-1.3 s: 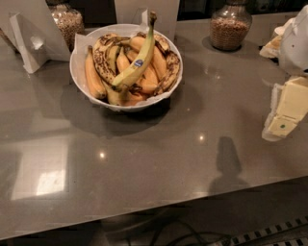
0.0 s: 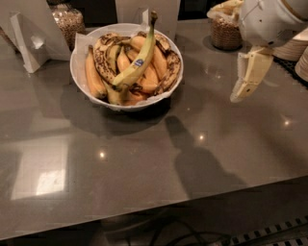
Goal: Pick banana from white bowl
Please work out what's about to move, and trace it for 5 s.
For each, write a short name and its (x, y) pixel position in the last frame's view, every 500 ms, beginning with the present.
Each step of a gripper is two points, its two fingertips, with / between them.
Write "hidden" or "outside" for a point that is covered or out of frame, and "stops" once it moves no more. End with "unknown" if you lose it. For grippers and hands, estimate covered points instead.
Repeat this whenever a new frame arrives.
robot gripper: (208, 15)/(233, 100) (184, 3)/(223, 84) (183, 0)/(223, 81) (167, 0)/(209, 78) (133, 2)/(186, 76) (118, 9)/(179, 75) (118, 9)/(178, 75) (120, 15)/(168, 74) (130, 32)/(155, 67) (130, 36)/(156, 73) (127, 45)/(154, 77)

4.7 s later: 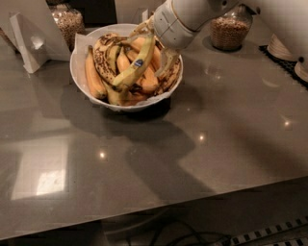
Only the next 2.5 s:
robot gripper: (129, 37)/(157, 75) (126, 46)/(152, 78) (126, 52)/(147, 77) (127, 57)/(145, 76) (130, 56)/(146, 74) (132, 56)/(147, 73)

